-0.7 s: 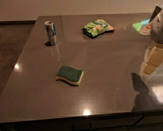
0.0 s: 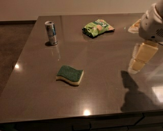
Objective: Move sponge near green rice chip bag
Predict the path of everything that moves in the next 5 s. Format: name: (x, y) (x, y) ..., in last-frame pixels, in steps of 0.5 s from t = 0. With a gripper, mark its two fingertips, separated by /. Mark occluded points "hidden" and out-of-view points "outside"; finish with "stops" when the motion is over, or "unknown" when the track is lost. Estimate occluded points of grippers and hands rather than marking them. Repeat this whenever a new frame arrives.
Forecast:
green and yellow sponge: (70, 75) (70, 75) (70, 75) (70, 75) (70, 75) (70, 75) (70, 75) (70, 74) (73, 67) (78, 56) (86, 45)
robot gripper: (132, 72)/(130, 30) (116, 76)/(115, 36) (101, 81)/(100, 42) (87, 88)/(88, 50) (78, 90)/(80, 54) (72, 90)/(75, 56) (70, 89)/(72, 60) (70, 84)/(72, 64) (73, 75)/(75, 60) (78, 63)/(80, 50) (85, 51)/(88, 39)

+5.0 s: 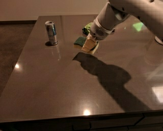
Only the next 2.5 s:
green and yellow sponge: (86, 45) (90, 41) (94, 36) (97, 34) (99, 34) (99, 34)
robot gripper: (85, 51)/(88, 39) (88, 46)/(92, 35) (92, 41)/(96, 31) (94, 39)/(99, 29) (96, 38)/(100, 28) (96, 38)/(101, 29)

